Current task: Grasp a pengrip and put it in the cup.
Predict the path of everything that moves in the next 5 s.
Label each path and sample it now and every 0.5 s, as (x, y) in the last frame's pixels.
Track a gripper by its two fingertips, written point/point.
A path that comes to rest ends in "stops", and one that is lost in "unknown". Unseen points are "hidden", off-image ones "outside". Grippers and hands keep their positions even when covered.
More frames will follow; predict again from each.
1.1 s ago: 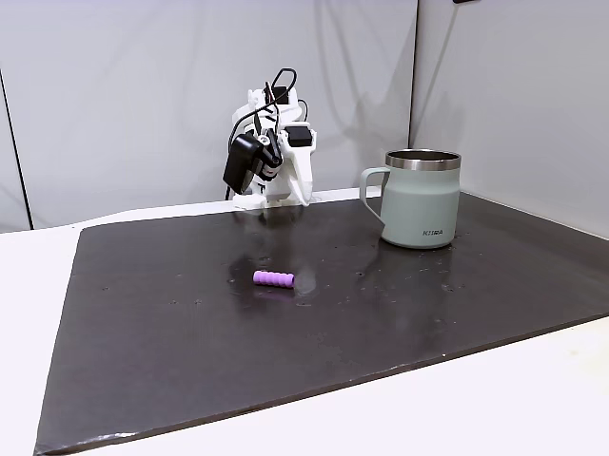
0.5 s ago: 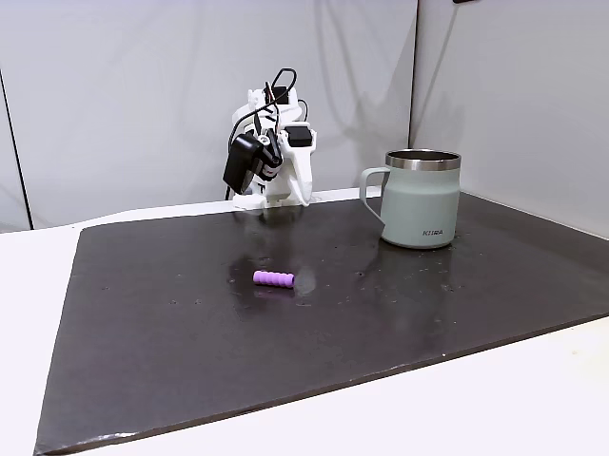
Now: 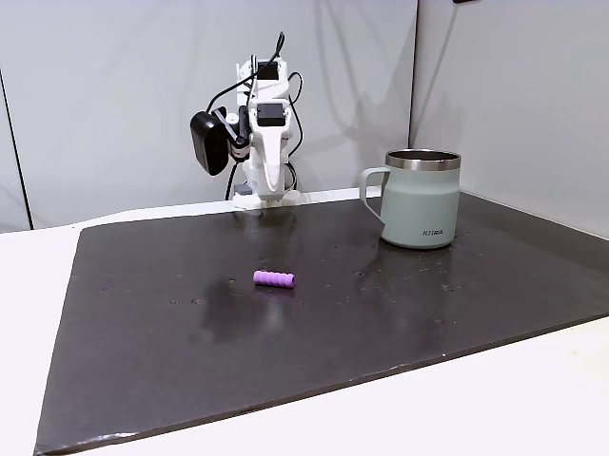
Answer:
purple pen grip: (274, 279) (274, 279) (274, 279) (274, 279) (274, 279) (274, 279) (274, 279) (274, 279) (276, 276) (287, 254) (349, 148)
white robot gripper: (273, 189)/(273, 186) (259, 237)/(260, 233) (248, 258)/(250, 254) (245, 241)/(251, 241) (259, 249)/(268, 241) (257, 268)/(267, 255) (259, 267)/(268, 256) (265, 280)/(272, 267) (271, 282)/(273, 270) (281, 258)/(282, 251) (346, 150)/(342, 145)

